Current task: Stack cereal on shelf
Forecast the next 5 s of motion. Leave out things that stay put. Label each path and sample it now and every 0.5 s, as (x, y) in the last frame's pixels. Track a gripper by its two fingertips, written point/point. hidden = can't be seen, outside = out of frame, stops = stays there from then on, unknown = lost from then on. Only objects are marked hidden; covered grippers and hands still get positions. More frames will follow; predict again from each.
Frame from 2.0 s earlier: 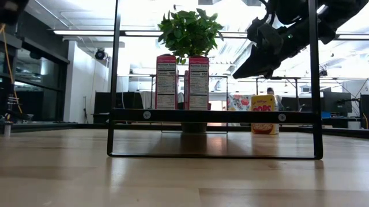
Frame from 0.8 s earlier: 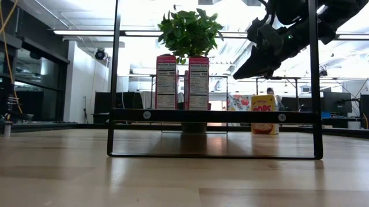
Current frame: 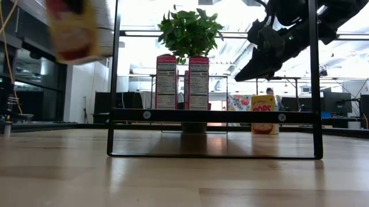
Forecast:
yellow Corn Pops cereal box: (78, 22) (154, 28) (167, 54) (175, 67) (181, 71) (185, 73) stops
robot's left gripper: (97, 22)/(85, 17) (165, 29)/(159, 25) (176, 70)/(170, 68) (185, 70)/(177, 68) (187, 57)/(179, 51) (151, 63)/(143, 57) (144, 35)/(143, 35) (159, 59)/(159, 59) (164, 76)/(164, 76) (166, 81)/(166, 81) (162, 62)/(162, 62)
robot's right gripper: (235, 79)/(235, 79) (236, 80)/(236, 80) (235, 79)/(235, 79) (234, 77)/(234, 77) (234, 77)/(234, 77) (234, 81)/(234, 81) (220, 82)/(220, 82) (212, 72)/(212, 72) (206, 74)/(206, 74) (203, 72)/(203, 72) (210, 95)/(210, 95)

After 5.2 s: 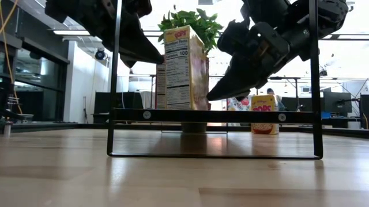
yellow Corn Pops cereal box: (185, 71) (177, 70) (173, 69) (170, 69) (168, 68) (166, 68) (164, 67) stops
robot's left gripper: (162, 62)/(162, 62) (162, 62)/(162, 62) (163, 62)/(163, 62) (157, 55)/(157, 55) (155, 58)/(155, 58) (155, 58)/(155, 58) (153, 56)/(153, 56) (142, 56)/(142, 56) (134, 37)/(134, 37) (129, 29)/(129, 29) (129, 30)/(129, 30)
robot's right gripper: (210, 96)/(210, 96) (200, 103)/(200, 103) (193, 109)/(193, 109) (189, 105)/(189, 105) (187, 103)/(187, 103) (184, 102)/(184, 102) (181, 100)/(181, 100) (206, 106)/(206, 106) (249, 79)/(249, 79) (261, 85)/(268, 82) (256, 94)/(267, 93)

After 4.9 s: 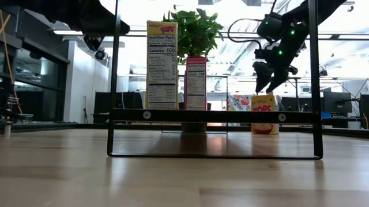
yellow Corn Pops cereal box: (162, 67) (162, 67) (162, 67) (162, 67) (162, 67) (162, 67) (159, 68) (155, 68) stops
yellow Corn Pops cereal box: (265, 114) (266, 109) (270, 90) (274, 71) (265, 51) (237, 51) (225, 56) (216, 61) (213, 65) (211, 66) (206, 67)
black metal shelf: (214, 86) (214, 86) (214, 86) (214, 86) (214, 86) (214, 86) (208, 86) (202, 86) stops
robot's right gripper: (256, 92)/(268, 92) (257, 111)/(267, 109) (260, 112)/(265, 111) (270, 87)/(272, 90) (262, 34)/(257, 42) (237, 35)/(231, 43) (223, 46)/(217, 52) (219, 47)/(210, 56) (226, 30)/(214, 42) (237, 44)/(226, 53) (226, 51)/(220, 54)

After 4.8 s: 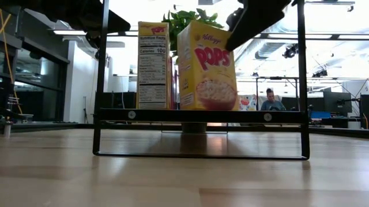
yellow Corn Pops cereal box: (208, 67) (207, 68) (213, 68) (213, 68) (213, 68) (207, 68) (199, 68) (199, 69) (198, 69) stops
robot's right gripper: (229, 49)/(222, 54) (226, 57)/(223, 57) (244, 68)/(238, 68) (266, 98)/(265, 98) (238, 73)/(238, 73) (224, 82)/(224, 82) (220, 96)/(220, 96) (216, 97)/(216, 97) (216, 96)/(216, 96) (213, 89)/(213, 89) (214, 112)/(214, 112)

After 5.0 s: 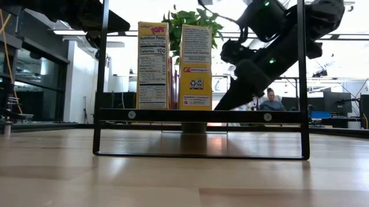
robot's left gripper: (129, 27)/(129, 27) (129, 27)/(129, 27) (129, 27)/(129, 27) (129, 35)/(129, 35) (124, 41)/(124, 41) (108, 58)/(108, 58) (109, 47)/(109, 47) (109, 49)/(109, 49) (99, 52)/(99, 52) (93, 45)/(92, 45) (93, 45)/(92, 45)
robot's right gripper: (214, 112)/(214, 112) (207, 107)/(207, 107) (203, 102)/(203, 102) (217, 110)/(217, 110) (229, 86)/(229, 86) (272, 81)/(272, 81) (297, 41)/(297, 41) (302, 39)/(302, 39) (297, 45)/(297, 45) (296, 42)/(296, 42) (294, 44)/(294, 44)

